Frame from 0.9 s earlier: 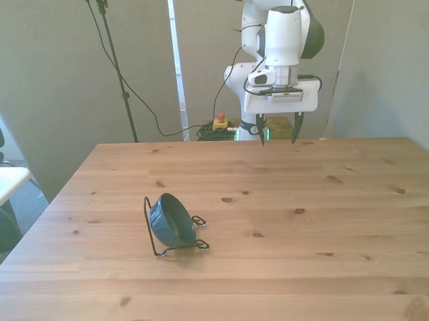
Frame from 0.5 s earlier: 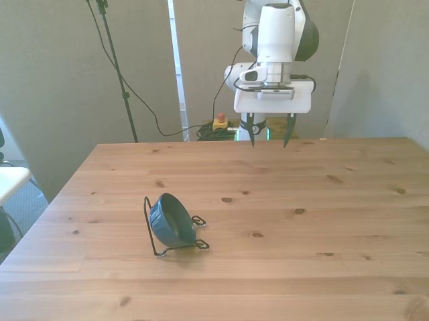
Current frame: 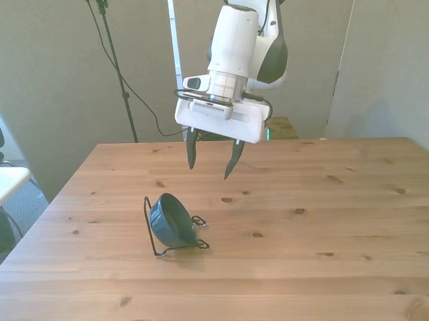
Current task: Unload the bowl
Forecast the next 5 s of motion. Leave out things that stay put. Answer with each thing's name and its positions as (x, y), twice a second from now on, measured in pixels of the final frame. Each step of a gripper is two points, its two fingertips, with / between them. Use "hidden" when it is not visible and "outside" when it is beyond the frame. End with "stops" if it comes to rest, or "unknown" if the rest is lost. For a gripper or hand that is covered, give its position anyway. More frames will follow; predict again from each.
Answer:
blue bowl: (172, 221) (172, 221) (172, 221) (172, 221) (172, 221) (172, 221) (172, 221) (172, 221) (173, 216) (223, 209) (298, 207)
gripper: (200, 160)/(230, 168) (169, 173)/(198, 189) (162, 187)/(189, 206) (154, 188)/(179, 209) (149, 190)/(173, 212) (150, 192)/(169, 210) (153, 197)/(163, 206) (159, 202)/(160, 203) (158, 197)/(158, 197) (212, 197)/(212, 197) (275, 199)/(275, 199)

